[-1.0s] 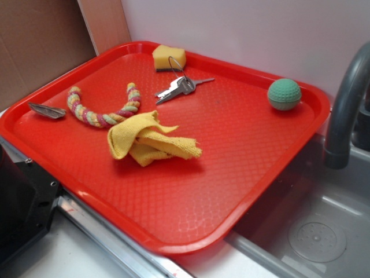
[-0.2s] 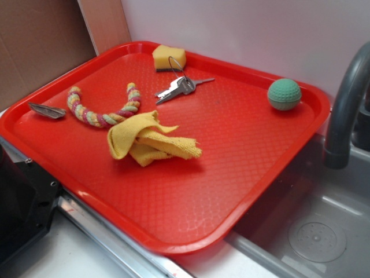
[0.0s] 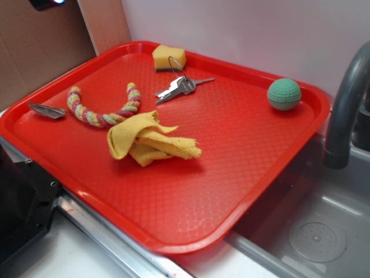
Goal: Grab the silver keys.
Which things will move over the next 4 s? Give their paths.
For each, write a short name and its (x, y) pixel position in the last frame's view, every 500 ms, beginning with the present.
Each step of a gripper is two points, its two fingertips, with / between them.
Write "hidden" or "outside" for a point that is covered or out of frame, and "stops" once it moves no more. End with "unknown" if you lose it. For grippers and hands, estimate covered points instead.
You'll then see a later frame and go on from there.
silver keys on a ring: (180, 86) (180, 86) (180, 86) (180, 86) (180, 86) (180, 86) (148, 68) (107, 44) (82, 30)
black robot gripper: (58, 6)/(104, 0) (56, 9)/(101, 0) (80, 24)/(117, 12) (113, 49)/(148, 37) (146, 65)/(180, 57) (161, 77)/(191, 72) (138, 54)/(161, 50) (107, 22)/(120, 20) (88, 3)/(96, 1)

